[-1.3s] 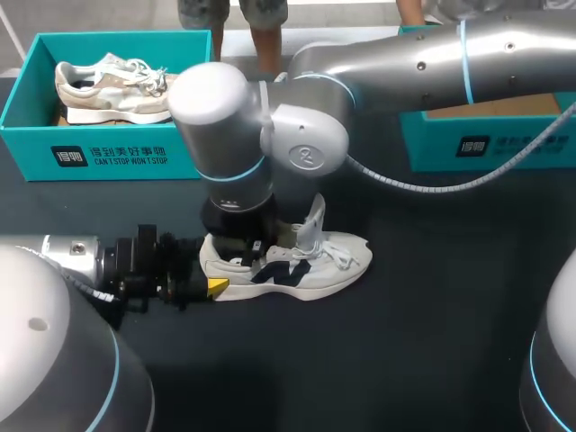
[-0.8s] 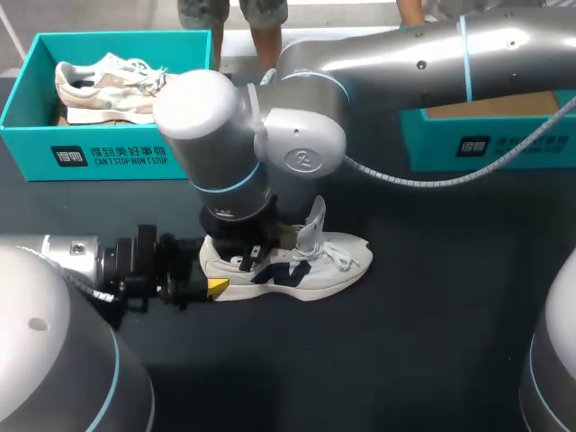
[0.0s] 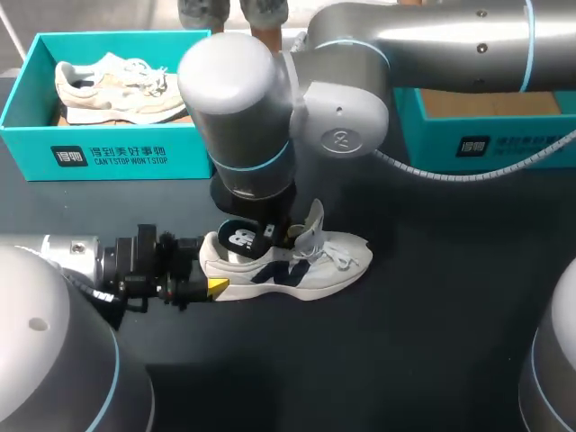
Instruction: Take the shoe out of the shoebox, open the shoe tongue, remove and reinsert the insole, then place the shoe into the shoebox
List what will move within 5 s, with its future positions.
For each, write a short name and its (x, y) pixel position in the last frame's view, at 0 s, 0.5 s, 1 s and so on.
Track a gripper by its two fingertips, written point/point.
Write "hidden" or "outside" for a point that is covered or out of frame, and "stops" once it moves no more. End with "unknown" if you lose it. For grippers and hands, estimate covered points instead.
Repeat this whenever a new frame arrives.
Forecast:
black and blue insole: (285, 254) (273, 251) (261, 248) (249, 245) (249, 245) (249, 245) (249, 244) (247, 240) (235, 222) (224, 204) (210, 179)
robot's right gripper: (283, 242)/(283, 242) (262, 239)/(262, 239) (242, 235)/(242, 235) (237, 239)/(241, 219) (234, 244)/(242, 212) (230, 245)/(235, 212) (236, 246)/(235, 224) (229, 251)/(228, 236) (223, 249)/(223, 248) (193, 186)/(193, 186) (187, 182)/(187, 181)

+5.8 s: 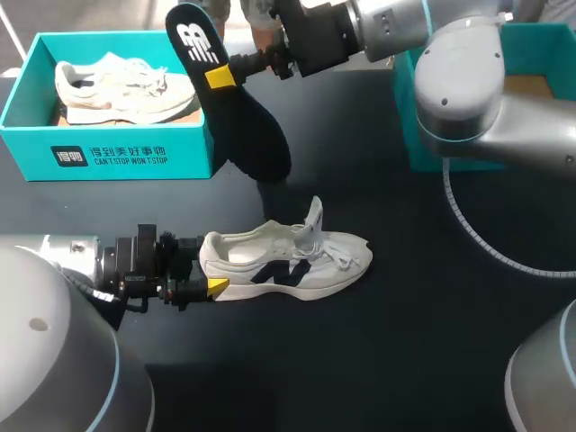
black and blue insole: (231, 97) (280, 90) (309, 87) (330, 86) (340, 91) (342, 109) (344, 127) (348, 139) (355, 142) stops
robot's right gripper: (208, 86)/(208, 85) (256, 73)/(256, 72) (279, 52)/(279, 51) (315, 59)/(315, 59) (325, 55)/(325, 55) (323, 82)/(323, 82) (322, 102)/(322, 102) (336, 114)/(336, 114) (341, 114)/(341, 114) stops

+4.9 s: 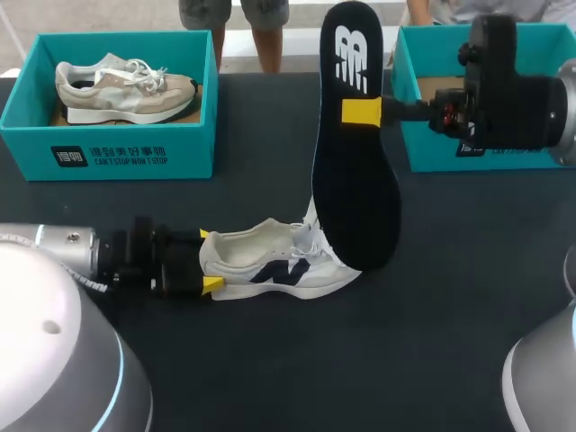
robot's left gripper: (219, 246)/(223, 282) (213, 244)/(215, 278) (205, 230)/(208, 268) (202, 220)/(202, 259) (204, 214)/(203, 253) (215, 217)/(211, 254) (227, 218)/(226, 255) (229, 219)/(228, 257) (251, 202)/(251, 237) (267, 220)/(266, 244) (275, 236)/(274, 252)

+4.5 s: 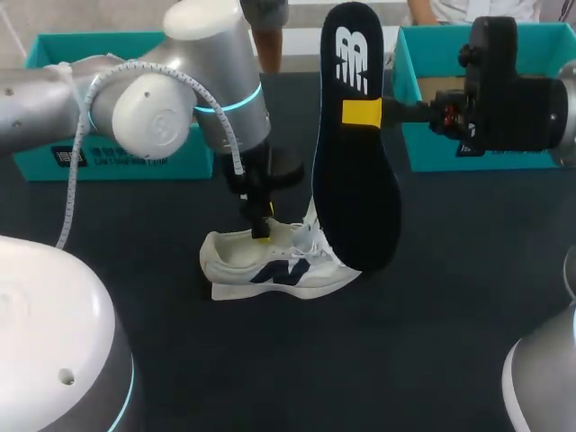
white sneaker with black logo: (285, 260) (284, 260) (283, 260) (268, 242) (259, 227) (271, 228) (283, 222) (294, 222) (299, 240) (302, 262) (304, 274)
robot's left gripper: (267, 220)/(266, 244) (275, 236)/(274, 252) (276, 250)/(275, 252) (262, 226)/(261, 227) (261, 223)/(259, 223) (277, 224)/(275, 224) (294, 215)/(292, 215) (296, 216)/(295, 216) (315, 237)/(313, 237) (313, 259)/(312, 259) (325, 265)/(312, 264)

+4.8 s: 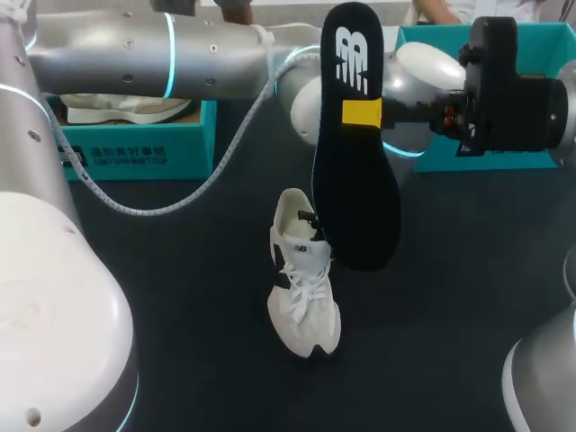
black and blue insole: (356, 144) (361, 146) (366, 148) (373, 142) (386, 105) (393, 80) (379, 84) (347, 102) (316, 118) (301, 121) (296, 116)
robot's left gripper: (314, 267)/(312, 266) (342, 244)/(309, 242) (356, 175)/(307, 184) (338, 130)/(287, 148) (308, 107)/(259, 135) (289, 97)/(248, 135) (296, 93)/(265, 137) (275, 94)/(261, 141) (277, 99)/(278, 146) (293, 115)/(294, 140) (293, 123)/(293, 126)
robot's right gripper: (341, 116)/(341, 116) (341, 116)/(341, 116) (341, 116)/(341, 116) (367, 102)/(367, 103) (398, 55)/(398, 57) (383, 40)/(383, 41) (372, 45)/(372, 47) (344, 74)/(343, 76) (310, 92)/(310, 94) (288, 89)/(289, 91) (286, 91)/(287, 96)

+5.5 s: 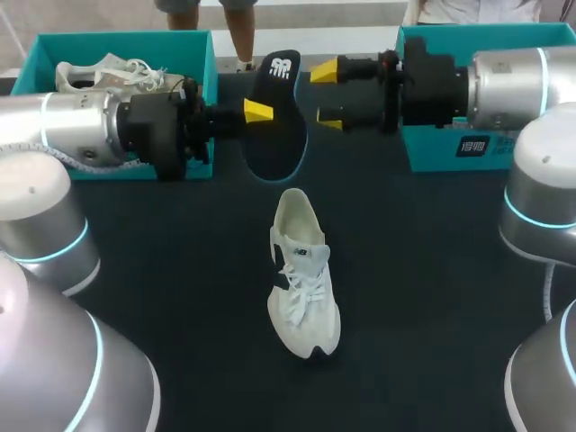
black and blue insole: (275, 120) (270, 124) (265, 128) (255, 119) (252, 112) (256, 117) (258, 122) (260, 125) (263, 129) (273, 137) (282, 145)
robot's left gripper: (272, 119)/(273, 122) (259, 124)/(260, 128) (262, 123)/(262, 127) (251, 118)/(251, 122) (250, 117)/(249, 121) (253, 123)/(252, 126) (251, 113)/(250, 114) (252, 113)/(251, 112) (263, 116)/(262, 114) (282, 130)/(282, 127) (285, 130)/(284, 128)
robot's right gripper: (310, 84)/(316, 117) (351, 85)/(354, 123) (352, 83)/(355, 122) (352, 83)/(355, 122) (352, 83)/(356, 122) (352, 83)/(356, 122) (352, 83)/(356, 122) (352, 83)/(356, 122) (341, 84)/(352, 120) (313, 92)/(347, 122) (302, 96)/(351, 117)

